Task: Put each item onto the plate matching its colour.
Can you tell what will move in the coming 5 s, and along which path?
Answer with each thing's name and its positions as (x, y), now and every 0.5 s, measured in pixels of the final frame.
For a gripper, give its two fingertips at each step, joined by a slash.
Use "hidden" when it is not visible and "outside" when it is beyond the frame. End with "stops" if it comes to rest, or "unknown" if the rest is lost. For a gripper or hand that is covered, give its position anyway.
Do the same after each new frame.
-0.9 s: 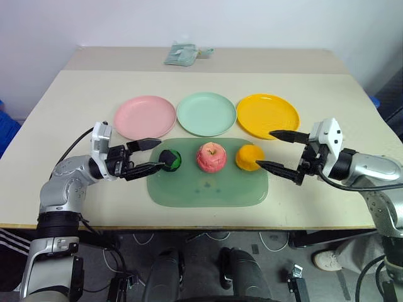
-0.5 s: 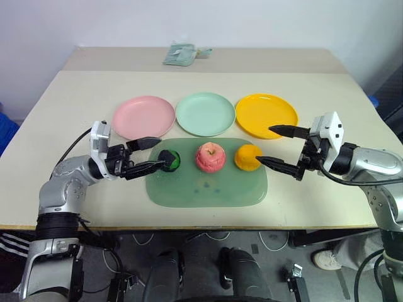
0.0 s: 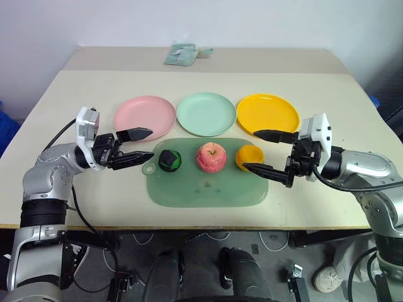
dark mangosteen with green top: (169, 160) (169, 160) (169, 160) (169, 160) (171, 150) (188, 116) (198, 107) (199, 113) (200, 119) stops
pink apple: (211, 157) (211, 157) (211, 157) (211, 157) (211, 157) (211, 157) (211, 157) (211, 157) (211, 157) (189, 137) (166, 117)
left gripper: (153, 131)/(155, 154) (168, 143)/(171, 166) (174, 142)/(177, 166) (177, 148)/(180, 172) (176, 142)/(181, 161) (189, 106)/(200, 120) (193, 100)/(205, 113) (187, 112)/(194, 131) (190, 125)/(191, 150) (171, 114)/(181, 134) (153, 103)/(171, 118)
right gripper: (253, 133)/(242, 164) (237, 142)/(228, 174) (237, 137)/(227, 169) (239, 137)/(228, 169) (242, 123)/(228, 155) (261, 99)/(238, 121) (261, 94)/(236, 114) (246, 106)/(226, 129) (236, 115)/(219, 140) (241, 113)/(224, 139) (246, 112)/(228, 137)

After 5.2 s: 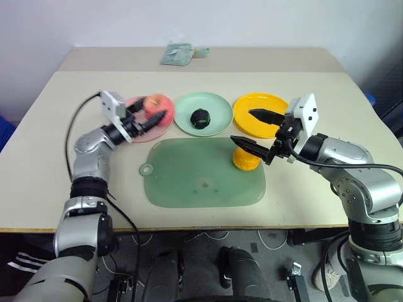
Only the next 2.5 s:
pink apple: (157, 109) (134, 111) (129, 118) stops
yellow-orange fruit: (249, 158) (249, 158) (249, 158) (246, 157) (251, 135) (258, 114)
left gripper: (146, 98)/(167, 111) (128, 93)/(149, 104) (133, 99)/(150, 113) (150, 130)/(156, 151) (155, 133)/(160, 156) (155, 132)/(161, 155)
right gripper: (248, 111)/(230, 137) (245, 119)/(229, 144) (246, 130)/(231, 153) (248, 142)/(235, 159) (256, 121)/(241, 132) (261, 89)/(239, 107)

